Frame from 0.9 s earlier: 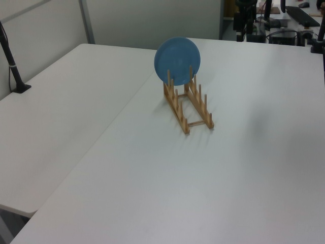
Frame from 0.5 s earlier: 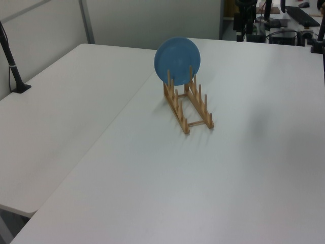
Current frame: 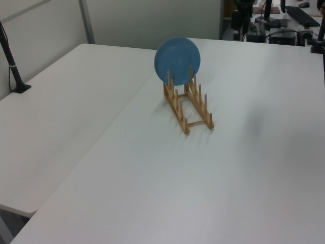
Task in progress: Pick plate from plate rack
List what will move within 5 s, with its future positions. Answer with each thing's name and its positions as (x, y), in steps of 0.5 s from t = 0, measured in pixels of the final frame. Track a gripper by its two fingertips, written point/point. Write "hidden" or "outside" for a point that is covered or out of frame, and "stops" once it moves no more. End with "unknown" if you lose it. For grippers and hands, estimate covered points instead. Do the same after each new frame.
blue plate: (177, 61) (177, 61) (177, 61) (177, 61) (176, 60) (174, 48) (170, 27) (193, 33) (246, 82) (250, 106) (247, 110)
gripper: (244, 31)/(236, 39) (218, 8)/(211, 20) (192, 28)/(189, 42) (188, 31)/(186, 42) (184, 41)/(184, 45) (181, 31)/(181, 33) (183, 9)/(182, 10) (209, 26)/(208, 26) (253, 72)/(252, 72) (252, 96)/(252, 97) (247, 99)/(246, 103)

